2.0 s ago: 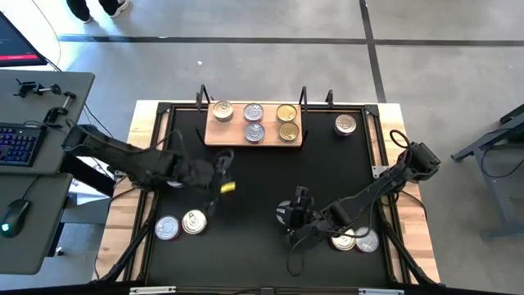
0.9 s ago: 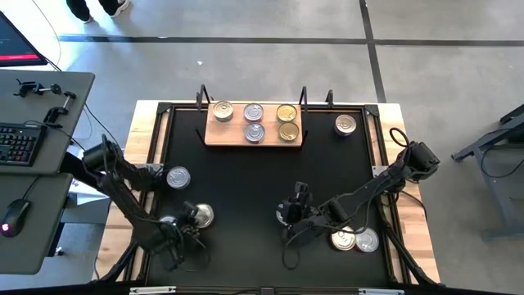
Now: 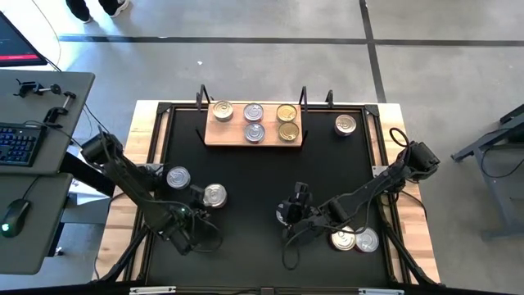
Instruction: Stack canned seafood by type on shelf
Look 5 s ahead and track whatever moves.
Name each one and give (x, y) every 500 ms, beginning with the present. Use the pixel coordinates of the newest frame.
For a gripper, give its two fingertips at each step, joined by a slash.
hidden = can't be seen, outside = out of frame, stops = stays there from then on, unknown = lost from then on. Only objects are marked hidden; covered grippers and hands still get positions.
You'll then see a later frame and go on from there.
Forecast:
gold-lidded can: (215, 196) (222, 167) (222, 146) (222, 129) stops
silver-lidded can: (287, 212) (287, 212) (287, 212) (287, 212) (287, 212) (287, 212) (287, 212) (287, 212) (287, 212) (286, 204) (279, 202)
left gripper: (206, 190)/(220, 206) (212, 163)/(229, 175) (213, 140)/(228, 155) (214, 122)/(228, 139) (213, 120)/(227, 140) (214, 144)/(223, 161) (215, 175)/(219, 187) (217, 194)/(217, 203) stops
right gripper: (290, 202)/(282, 222) (290, 202)/(282, 222) (290, 202)/(282, 222) (290, 202)/(282, 222) (290, 202)/(282, 222) (293, 203)/(283, 224) (297, 204)/(284, 226) (298, 205)/(283, 226) (296, 205)/(281, 222) (295, 198)/(280, 214) (287, 195)/(274, 212)

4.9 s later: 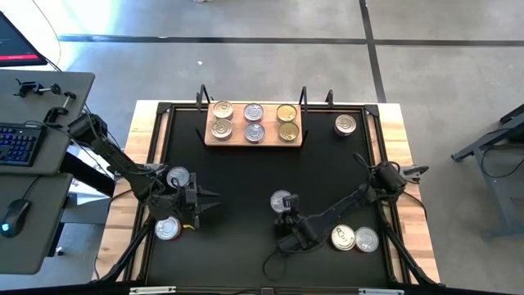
silver-lidded can: (282, 202) (269, 203) (263, 205) (263, 207) (261, 202) (263, 200) (266, 197) (267, 196) (266, 199) (265, 193) (263, 185)
left gripper: (220, 194)/(220, 203) (220, 196)/(220, 205) (220, 197)/(220, 206) (222, 202)/(222, 210) (224, 206)/(224, 215) stops
right gripper: (290, 195)/(276, 211) (277, 196)/(265, 213) (270, 197)/(259, 216) (270, 199)/(259, 218) (269, 195)/(257, 213) (272, 193)/(259, 210) (274, 190)/(261, 207) (275, 189)/(262, 207) (274, 191)/(262, 209) (273, 186)/(260, 203) (272, 180)/(258, 196)

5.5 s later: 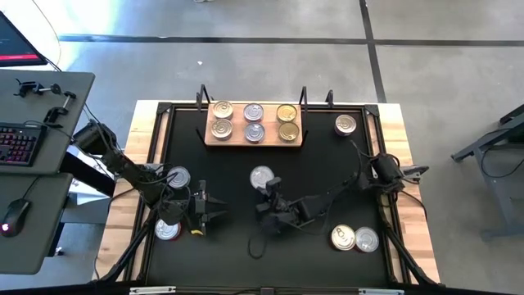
silver-lidded can: (262, 178) (268, 138) (280, 112) hidden hidden (286, 111) stops
left gripper: (227, 203)/(227, 211) (227, 203)/(227, 211) (227, 203)/(227, 211) (227, 203)/(227, 211) (227, 203)/(227, 211) (227, 203)/(227, 211) (209, 188)/(206, 203) (191, 173)/(185, 195) (191, 168)/(184, 191) (197, 169)/(191, 191) (211, 170)/(206, 191)
right gripper: (271, 173)/(256, 188) (276, 131)/(263, 148) (287, 103)/(277, 122) (291, 101)/(282, 120) (291, 100)/(281, 122) (277, 105)/(266, 129) (273, 139)/(266, 160) (270, 173)/(267, 191) (267, 190)/(266, 206) (264, 192)/(264, 208) (263, 193)/(264, 207)

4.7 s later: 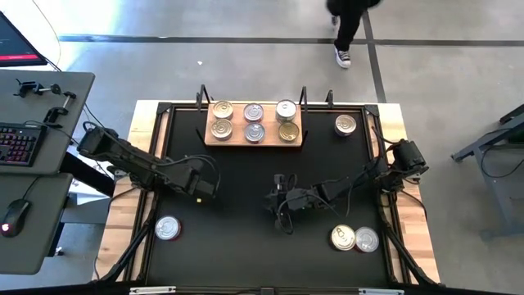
silver-lidded can: hidden (221, 181) (234, 184) (249, 187) (262, 186) (272, 187) (274, 202) (273, 202) (276, 199) (278, 194) (279, 177)
left gripper: (199, 170)/(192, 191) (219, 170)/(214, 192) (230, 175)/(228, 193) (238, 180)/(239, 194) (239, 188)/(241, 198) (237, 196)/(238, 202) (239, 196)/(240, 202) stops
right gripper: (263, 193)/(264, 207) (263, 193)/(264, 207) (262, 188)/(260, 204) (261, 181)/(256, 201) (268, 177)/(260, 197) (278, 179)/(268, 198) (281, 194)/(271, 213) (281, 194)/(270, 213) (283, 190)/(272, 210) (286, 186)/(274, 204) (288, 171)/(275, 188)

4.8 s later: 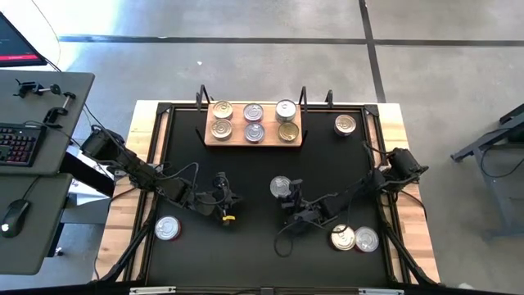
silver-lidded can: (281, 187) (277, 163) (281, 140) (287, 130) stops
left gripper: (242, 196)/(243, 201) (241, 195)/(242, 200) (243, 196)/(243, 200) (244, 196)/(244, 201) (242, 193)/(242, 197) (238, 187)/(239, 191) (234, 181)/(236, 186) (233, 179)/(234, 183) (240, 178)/(241, 182) (245, 179)/(246, 182) (244, 184)/(245, 187)
right gripper: (289, 180)/(277, 197) (285, 158)/(271, 174) (289, 133)/(276, 150) (293, 121)/(282, 139) (289, 136)/(279, 152) (278, 163)/(274, 175) (268, 189)/(268, 197) (296, 183)/(294, 191) (333, 159)/(332, 166) (333, 123)/(332, 138) (338, 116)/(340, 136)

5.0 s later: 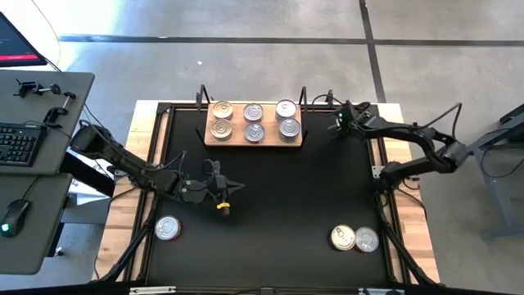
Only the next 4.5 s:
gold-lidded can: (345, 125) (314, 163) (283, 201) (251, 200) (251, 200) (252, 200) (254, 198) (252, 194) (243, 177) (227, 139)
left gripper: (244, 184)/(245, 187) (244, 186)/(244, 190) (243, 189)/(244, 193) (232, 193)/(232, 197) (223, 201)/(223, 208) (240, 197)/(247, 214) (248, 188)/(255, 208) (245, 186)/(255, 204) (235, 170)/(248, 187) (219, 131)/(233, 148)
right gripper: (338, 116)/(340, 136) (312, 153)/(313, 174) (286, 190)/(286, 211) (254, 189)/(251, 211) (269, 192)/(263, 216) (278, 194)/(273, 209) (275, 185)/(270, 197) stops

